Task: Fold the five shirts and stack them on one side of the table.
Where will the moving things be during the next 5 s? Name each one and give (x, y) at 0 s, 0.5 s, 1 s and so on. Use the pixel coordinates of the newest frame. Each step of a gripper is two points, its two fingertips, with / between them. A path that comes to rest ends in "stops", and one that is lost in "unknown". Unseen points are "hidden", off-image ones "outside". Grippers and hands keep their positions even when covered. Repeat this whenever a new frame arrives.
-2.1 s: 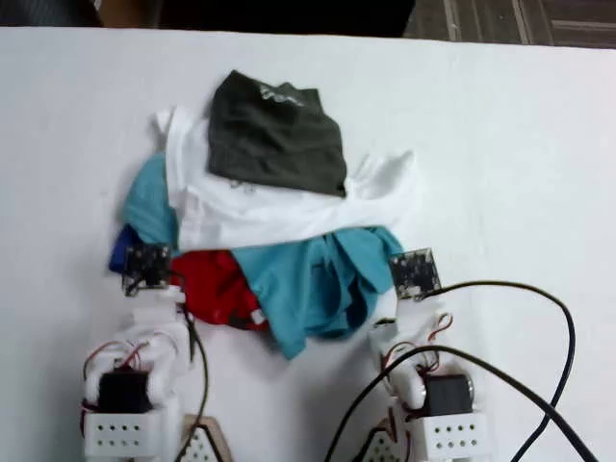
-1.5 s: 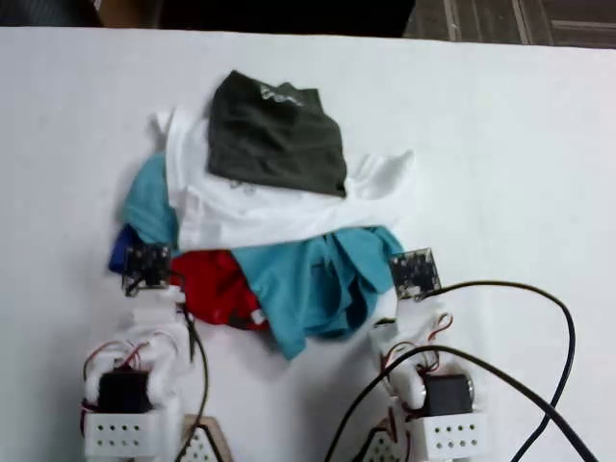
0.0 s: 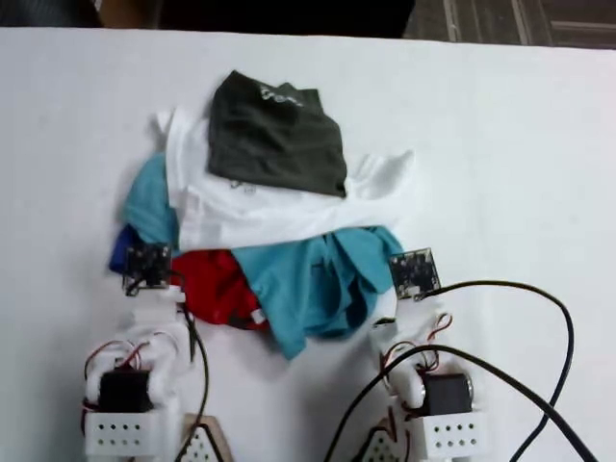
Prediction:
dark olive shirt: (275, 140) (275, 140) (275, 140) (275, 140) (275, 140) (275, 140) (275, 140) (274, 142) (196, 140) (91, 148) (38, 160)
white shirt: (271, 186) (271, 186) (271, 186) (271, 186) (271, 186) (271, 186) (271, 186) (271, 187) (194, 184) (98, 204) (53, 227)
teal shirt: (269, 250) (269, 250) (269, 250) (269, 250) (269, 250) (269, 250) (269, 250) (269, 251) (250, 256) (238, 257) (237, 257)
red shirt: (237, 275) (237, 275) (237, 275) (237, 275) (237, 275) (237, 275) (237, 275) (237, 277) (223, 282) (213, 285) (212, 286)
left gripper: (157, 270)/(165, 270) (157, 270)/(165, 270) (158, 270)/(165, 270) (158, 247)/(173, 250) (159, 207)/(186, 217) (187, 187)/(214, 200) (214, 168)/(243, 184) (231, 175)/(249, 186) (106, 178)/(111, 183) outside outside
right gripper: (399, 304)/(407, 302) (411, 275)/(424, 274) (422, 246)/(442, 246) (422, 239)/(443, 238) (414, 246)/(433, 243) (412, 250)/(431, 246) (411, 254)/(429, 248) stops

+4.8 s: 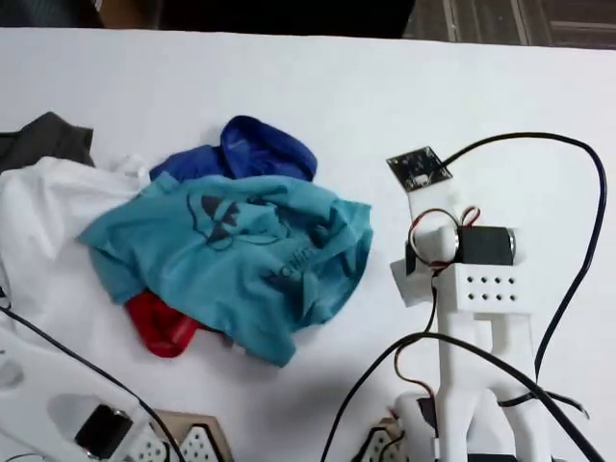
white shirt: (53, 227) (53, 227) (53, 227) (53, 227) (51, 219) (53, 200) stops
teal shirt: (237, 257) (237, 257) (237, 257) (244, 248) (131, 231) (23, 253) (6, 260) (28, 223) (34, 214) (25, 223) (14, 234)
red shirt: (212, 286) (212, 286) (212, 286) (219, 287) (164, 271) (54, 289) (31, 295) (26, 297) (25, 300) (23, 307) (20, 314)
left gripper: outside outside (185, 216)/(223, 241) (186, 240)/(201, 251) outside outside outside outside (56, 225)/(100, 218) (36, 246)/(65, 234) (10, 271)/(22, 252)
right gripper: (410, 256)/(428, 250) (410, 254)/(428, 248) (410, 254)/(428, 248) (410, 254)/(428, 248) (410, 254)/(428, 248) (410, 251)/(428, 245) (408, 254)/(426, 248) (403, 256)/(421, 250) (401, 249)/(420, 243) (348, 228)/(368, 220) (282, 204)/(304, 192)

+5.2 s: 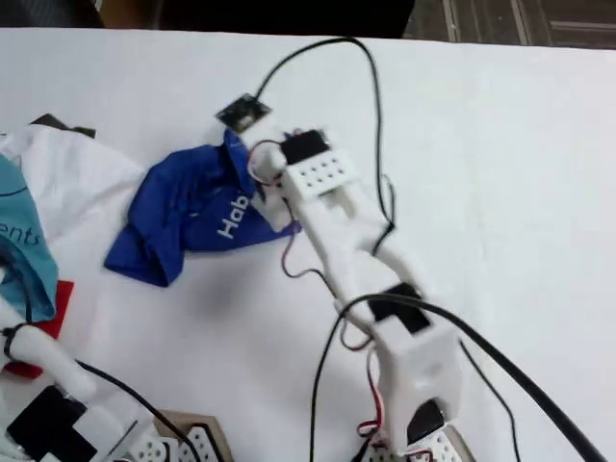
royal blue printed shirt: (216, 200) (218, 200) (218, 200) (218, 200) (227, 196) (238, 190) (285, 196) (331, 212) (345, 214) (351, 212) (356, 194)
left gripper: (0, 281)/(5, 260) (87, 241)/(135, 236) (128, 245)/(174, 251) (21, 309)/(29, 296) (0, 313)/(17, 297) (0, 302)/(38, 287) (22, 278)/(64, 267) (39, 262)/(82, 254) (24, 282)/(57, 269) (0, 310)/(21, 292) (64, 287)/(97, 285)
right gripper: (256, 194)/(278, 181) (279, 182)/(286, 178) (430, 146)/(449, 143) (242, 211)/(268, 194) (235, 199)/(255, 186) (274, 168)/(283, 163) (307, 168)/(321, 162) (304, 196)/(329, 184) (263, 226)/(284, 211) (212, 255)/(227, 240) (273, 173)/(284, 164)

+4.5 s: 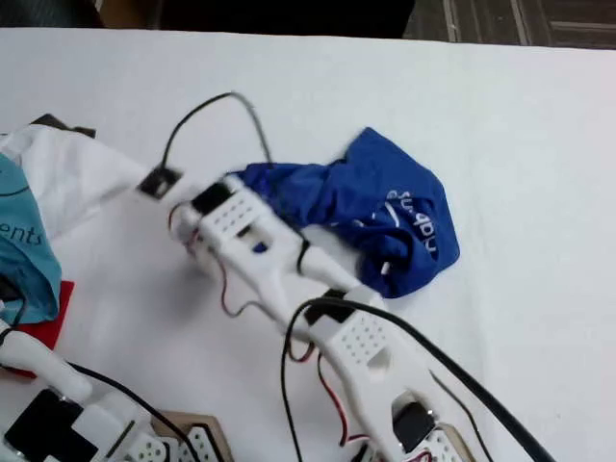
royal blue printed shirt: (351, 212) (356, 194) (375, 179) (442, 182) (471, 201) (477, 203) (484, 205) (453, 219) (382, 248) (335, 266) (339, 269)
left gripper: (0, 310)/(21, 292) (64, 287)/(97, 285) (126, 266)/(168, 278) (192, 250)/(229, 272) (287, 240)/(317, 266) (323, 245)/(342, 263) (358, 251)/(368, 259) (312, 243)/(318, 248) (225, 244)/(231, 249) (151, 244)/(157, 248) (132, 243)/(138, 247)
right gripper: (212, 255)/(227, 240) (273, 173)/(284, 164) (366, 108)/(373, 105) (553, 117)/(559, 118) (608, 154)/(614, 157) outside outside outside outside (500, 265)/(524, 269) (373, 162)/(402, 156)

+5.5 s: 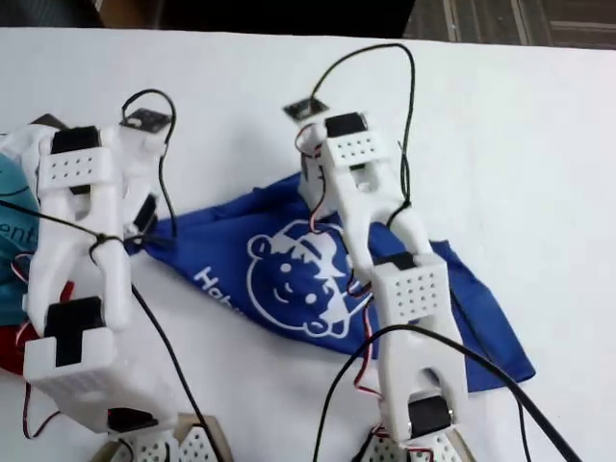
royal blue printed shirt: (339, 269) (340, 271) (341, 279) (341, 274) (341, 269) (341, 270) (341, 274) (342, 282) (343, 291) stops
left gripper: (132, 243)/(138, 247) (134, 227)/(140, 231) (138, 228)/(143, 232) (136, 228)/(142, 232) (135, 229)/(141, 232) (135, 230)/(141, 234) (135, 230)/(141, 234) (135, 231)/(141, 234) (136, 231)/(141, 235) (146, 231)/(152, 234) (156, 230)/(162, 234)
right gripper: (310, 200)/(335, 191) (333, 229)/(340, 226) (389, 258)/(396, 255) (379, 211)/(396, 206) (358, 173)/(384, 167) (311, 178)/(334, 171) (336, 205)/(342, 202) (368, 251)/(375, 248) (400, 296)/(407, 294) (373, 262)/(384, 259) (346, 228)/(361, 224)

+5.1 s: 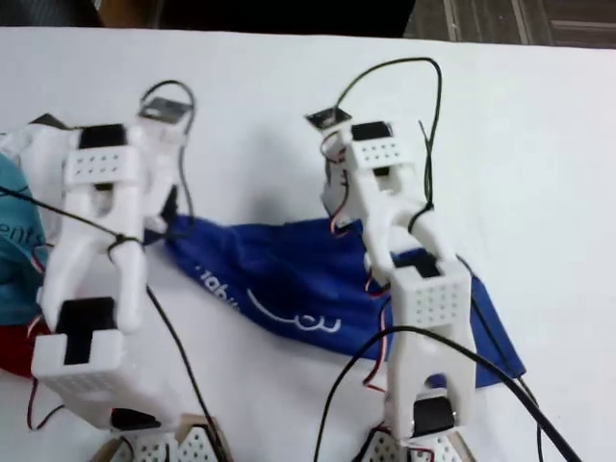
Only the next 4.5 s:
royal blue printed shirt: (346, 291) (349, 285) (354, 267) (359, 295) (360, 300) (363, 302) (366, 304) stops
left gripper: (158, 230)/(164, 234) (187, 226)/(193, 230) (188, 212)/(194, 216) (201, 239)/(209, 245) (182, 264)/(202, 283) (187, 284)/(208, 306) (197, 301)/(217, 325) (208, 319)/(226, 345) (219, 325)/(239, 343) (228, 308)/(237, 315)
right gripper: (341, 221)/(356, 217) (360, 205)/(367, 203) (420, 171)/(429, 169) (462, 252)/(479, 251) (489, 291)/(508, 295) (494, 299)/(514, 304) stops

